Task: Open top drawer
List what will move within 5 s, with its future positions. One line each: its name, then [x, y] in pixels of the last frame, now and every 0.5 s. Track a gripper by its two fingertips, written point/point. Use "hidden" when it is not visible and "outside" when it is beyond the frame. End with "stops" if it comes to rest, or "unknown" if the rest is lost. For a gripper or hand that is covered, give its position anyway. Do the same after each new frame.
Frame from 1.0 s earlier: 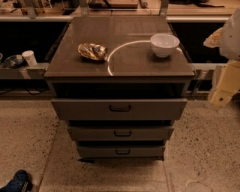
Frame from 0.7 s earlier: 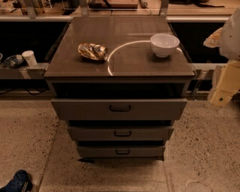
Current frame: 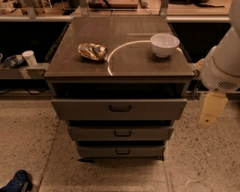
gray top drawer: [119, 101] [119, 101] [119, 101] [119, 101] [119, 101] [119, 101] [119, 101] [119, 101] [119, 102] [119, 106] [119, 111]
robot gripper with yellow fingers: [195, 66]/[203, 126] [192, 78]/[200, 137] [189, 79]/[199, 136] [171, 86]/[182, 138] [160, 90]/[170, 135] [154, 92]/[161, 131] [147, 93]/[153, 127] [146, 95]/[152, 129] [143, 98]/[153, 133] [144, 105]/[157, 138] [146, 112]/[160, 145]

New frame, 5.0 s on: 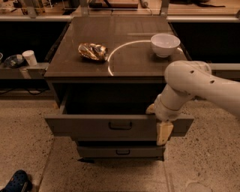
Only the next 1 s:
gray top drawer: [119, 111] [119, 115] [119, 121]
robot gripper with yellow fingers: [146, 112]/[160, 145] [154, 121]/[174, 164] [160, 128]/[188, 181]

